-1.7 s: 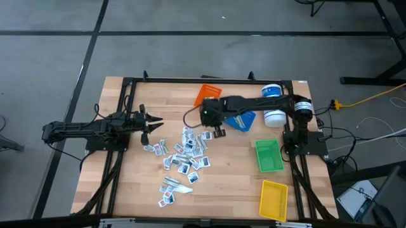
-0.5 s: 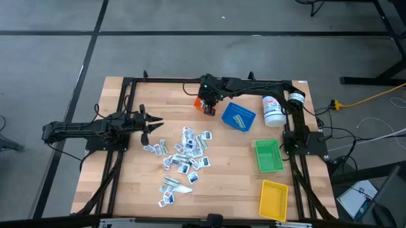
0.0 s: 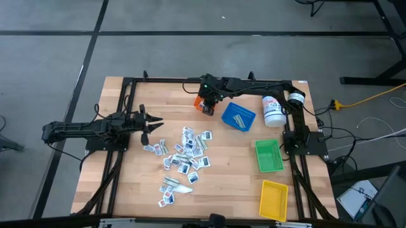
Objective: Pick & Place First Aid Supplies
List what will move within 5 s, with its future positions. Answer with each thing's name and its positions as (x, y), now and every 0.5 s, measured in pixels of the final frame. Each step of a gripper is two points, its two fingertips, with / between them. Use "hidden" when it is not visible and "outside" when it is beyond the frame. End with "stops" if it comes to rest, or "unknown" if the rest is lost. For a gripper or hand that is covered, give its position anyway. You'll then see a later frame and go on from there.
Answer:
blue and white square packet: (206, 136) (206, 136) (206, 136) hidden hidden hidden hidden hidden hidden hidden (208, 100)
robot's right gripper: (204, 103)/(205, 99) (201, 107)/(202, 103) (197, 117)/(197, 114) (202, 134)/(201, 130) (203, 141)/(202, 137) (207, 137)/(207, 133) (207, 136)/(207, 134) (209, 135)/(209, 135) (209, 123)/(209, 123) (209, 104)/(209, 104) (208, 100)/(208, 99)

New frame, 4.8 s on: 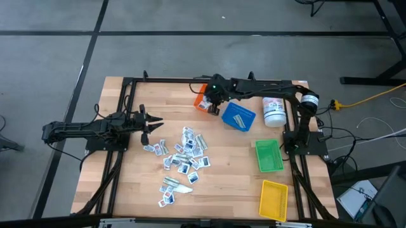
robot's right gripper: (209, 99)/(209, 98) (209, 100)/(209, 100) (209, 97)/(209, 96) (209, 99)/(211, 94) (203, 103)/(205, 99) (197, 127)/(197, 122) (195, 148)/(195, 143) (204, 162)/(203, 157) (207, 161)/(206, 156) (205, 159)/(205, 155) (205, 156)/(205, 156)

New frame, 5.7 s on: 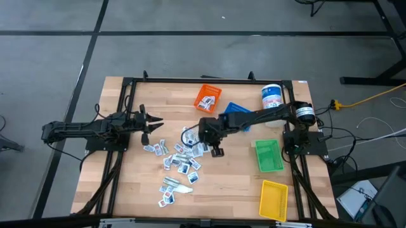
blue and white square packet: (204, 148) (205, 130) (206, 105) (208, 99) (209, 97) (210, 99) (210, 99) hidden hidden (210, 99) (210, 99)
robot's right gripper: (206, 143)/(206, 142) (208, 125)/(208, 124) (210, 102)/(210, 102) (213, 93)/(214, 93) (213, 94)/(214, 91) (212, 96)/(214, 92) (209, 104)/(210, 100) (209, 126)/(210, 121) (205, 149)/(205, 143) (202, 151)/(200, 146) (204, 149)/(203, 144)

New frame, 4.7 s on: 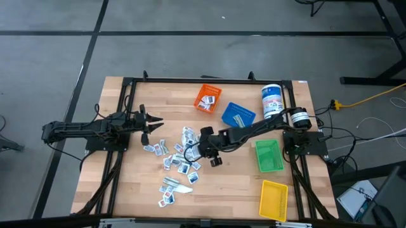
robot's right gripper: (203, 151)/(202, 146) (204, 148)/(203, 143) (204, 144)/(204, 143) (204, 144)/(204, 143) (203, 143)/(203, 143) (206, 139)/(205, 139) (216, 128)/(216, 128) (227, 115)/(227, 115) (238, 108)/(238, 108) (238, 121)/(238, 120) (234, 122)/(235, 120)

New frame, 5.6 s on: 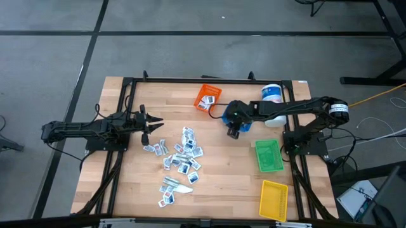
wrapped bandage strip: (183, 157) (183, 157) (183, 157) (183, 157) (183, 157) (183, 157) (183, 157) (187, 158) (189, 158) (192, 155) (201, 147)
robot's right gripper: (226, 125)/(227, 120) (215, 131)/(216, 126) (208, 134)/(209, 129) (199, 145)/(198, 139) (188, 152)/(187, 147) (183, 161)/(182, 155) (185, 158)/(184, 153) (189, 154)/(189, 150) (190, 154)/(190, 154) (195, 156)/(195, 156) (205, 150)/(205, 150)

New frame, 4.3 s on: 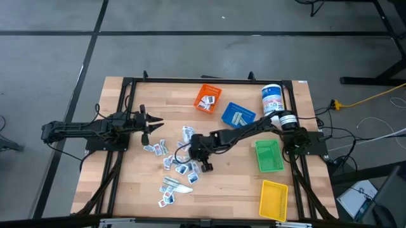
wrapped bandage strip: (190, 158) (197, 151) (209, 141) (221, 125) (234, 117) (240, 115) (240, 118) (240, 119) hidden hidden hidden
robot's right gripper: (193, 158)/(193, 158) (200, 154)/(200, 154) (212, 140)/(212, 140) (224, 127)/(224, 126) (238, 118)/(238, 118) (239, 115)/(239, 114) (236, 114)/(239, 110) (224, 112)/(227, 107) (211, 131)/(213, 125) (199, 146)/(198, 140) (191, 147)/(190, 140)

